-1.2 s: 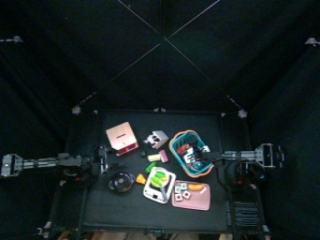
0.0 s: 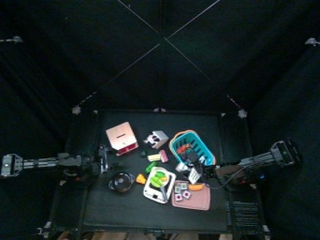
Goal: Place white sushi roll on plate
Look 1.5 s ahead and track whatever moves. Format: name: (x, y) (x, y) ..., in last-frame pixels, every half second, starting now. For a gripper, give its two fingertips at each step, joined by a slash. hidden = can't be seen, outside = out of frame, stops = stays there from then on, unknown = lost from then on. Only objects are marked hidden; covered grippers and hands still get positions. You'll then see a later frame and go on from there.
robot's right gripper: (180, 173)/(185, 165) (189, 195)/(193, 187) (194, 202)/(198, 194) (192, 203)/(197, 194)

